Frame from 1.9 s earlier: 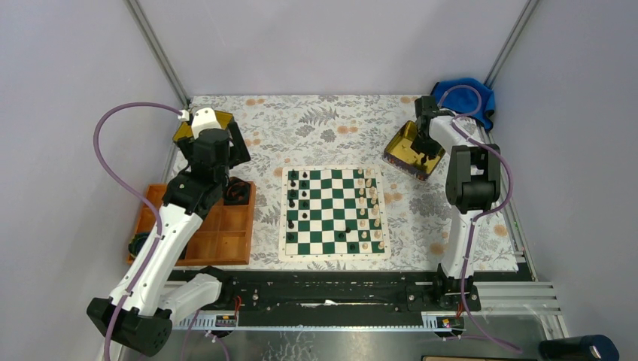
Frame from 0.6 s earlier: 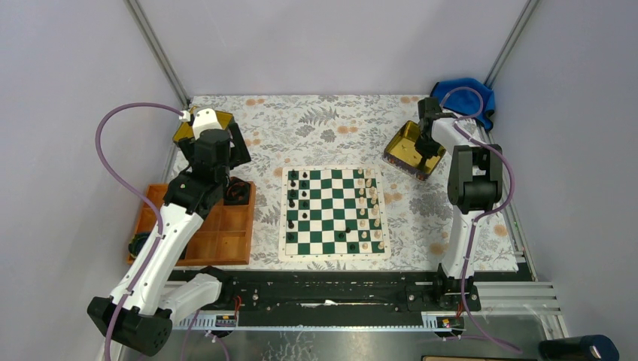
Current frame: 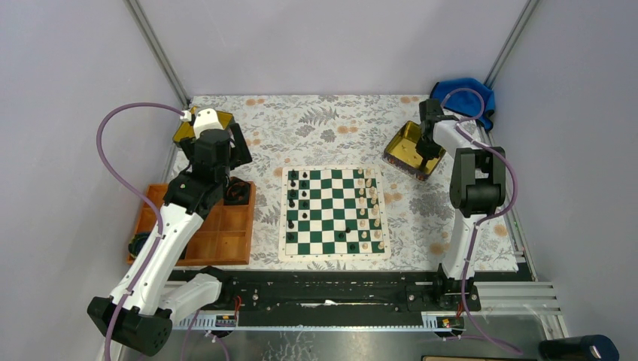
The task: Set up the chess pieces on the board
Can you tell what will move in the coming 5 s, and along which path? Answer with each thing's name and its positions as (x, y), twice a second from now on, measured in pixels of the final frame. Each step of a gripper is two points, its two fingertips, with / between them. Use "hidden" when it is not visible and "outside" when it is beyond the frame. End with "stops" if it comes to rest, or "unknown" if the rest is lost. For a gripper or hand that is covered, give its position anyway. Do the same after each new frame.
left gripper: (180, 141)/(235, 124) (181, 141)/(236, 124) (185, 140)/(239, 124) (189, 140)/(242, 125) (191, 141)/(244, 127) (192, 145)/(245, 130) (194, 148)/(246, 133) (199, 149)/(250, 135) (204, 149)/(254, 136) (208, 149)/(258, 137) (211, 149)/(260, 137)
right gripper: (421, 161)/(426, 164) (424, 156)/(429, 158) (426, 152)/(432, 154) (412, 147)/(418, 149) (384, 148)/(390, 150) (361, 157)/(367, 158) (340, 166)/(346, 167) (330, 172)/(336, 172) (326, 173)/(332, 173) (325, 180)/(331, 180) (324, 189)/(330, 188)

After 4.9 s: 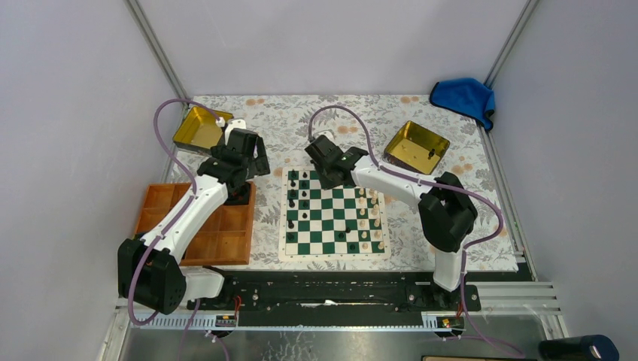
left gripper: (211, 150)/(260, 138) (206, 149)/(256, 136) (206, 151)/(256, 138) (206, 153)/(256, 140) (206, 152)/(256, 139) (200, 148)/(251, 135) (186, 147)/(239, 129) (180, 148)/(234, 129) (177, 149)/(231, 129) (174, 148)/(228, 128) (171, 148)/(225, 127)
right gripper: (325, 187)/(331, 186) (318, 200)/(324, 198) (320, 205)/(326, 202) (321, 208)/(328, 205) (313, 209)/(325, 205) (300, 212)/(311, 207) (288, 223)/(298, 218) (286, 230)/(296, 224) (285, 230)/(295, 224) (285, 228)/(295, 222) (286, 223)/(296, 218)

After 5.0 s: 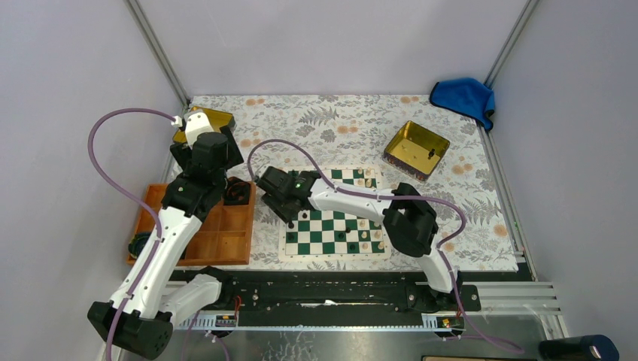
right gripper: (286, 222)/(296, 217) (287, 213)/(297, 209) (286, 206)/(296, 202) stops

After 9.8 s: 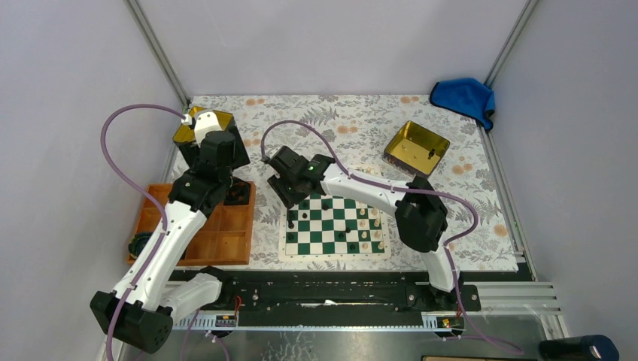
right gripper: (287, 207)/(297, 203) (288, 221)/(298, 216) (289, 222)/(298, 217) (289, 225)/(298, 220) (288, 226)/(297, 222) (287, 226)/(295, 222) (288, 225)/(294, 222) (287, 223)/(293, 220) (284, 219)/(290, 216) (276, 207)/(282, 204) (279, 201)/(285, 198)

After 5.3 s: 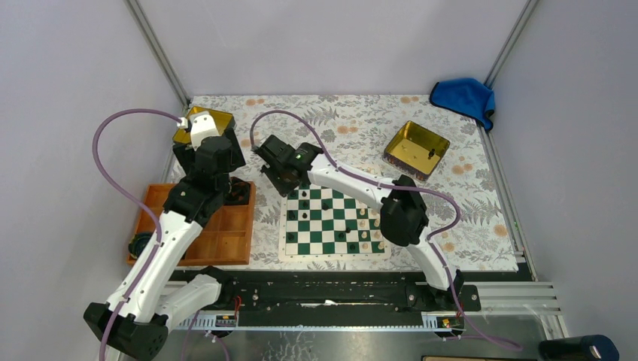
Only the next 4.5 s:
right gripper: (282, 196)/(288, 193) (287, 199)/(293, 198) (289, 202)/(295, 199) (289, 203)/(295, 200) (288, 203)/(297, 200) (288, 203)/(297, 199) (313, 167)/(324, 163) (321, 185)/(332, 181) (321, 196)/(332, 192) (320, 202)/(331, 198)

